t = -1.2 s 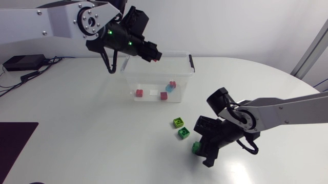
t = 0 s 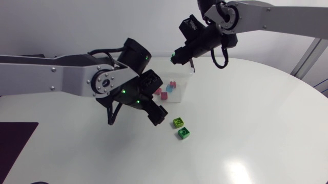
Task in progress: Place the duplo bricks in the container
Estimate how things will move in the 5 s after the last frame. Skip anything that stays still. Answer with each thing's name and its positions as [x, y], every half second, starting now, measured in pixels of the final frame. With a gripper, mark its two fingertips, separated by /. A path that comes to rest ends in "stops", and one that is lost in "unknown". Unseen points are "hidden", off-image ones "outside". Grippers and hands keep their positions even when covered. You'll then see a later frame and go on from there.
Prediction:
green duplo brick: [174, 57] [173, 73] hidden hidden hidden hidden [177, 98] stops
lime duplo brick: [178, 122] [178, 122] hidden [175, 116] [171, 98] [166, 80] [162, 72] [160, 80] [159, 84] stops
green duplo brick: [183, 133] [183, 133] [183, 133] [183, 133] [183, 133] [183, 133] [185, 119] [189, 86] [187, 70] [179, 81] [170, 93]
robot's left gripper: [149, 102]/[164, 119] [165, 114]/[177, 132] [169, 115]/[179, 128] [171, 117]/[178, 128] [172, 121]/[177, 129] [168, 116]/[171, 121] [149, 61]/[155, 65] [137, 62]/[151, 67] [106, 36]/[129, 41] [69, 51]/[97, 56] [20, 49]/[54, 52]
robot's right gripper: [174, 62]/[180, 59] [172, 68]/[186, 62] [196, 95]/[212, 85] [204, 125]/[218, 112] [203, 143]/[216, 127] [190, 146]/[203, 131] [178, 139]/[190, 127] [189, 121]/[194, 117] [183, 55]/[190, 53] [167, 64]/[179, 58] [209, 43]/[234, 36]

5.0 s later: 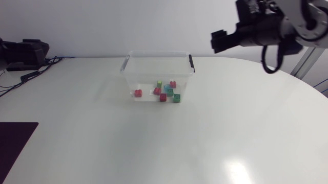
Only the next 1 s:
robot's left gripper: [20, 49]/[54, 52] [2, 65]/[39, 67] outside/[34, 80]
robot's right gripper: [209, 43]/[234, 36] [267, 72]/[301, 65] [279, 89]/[317, 83]

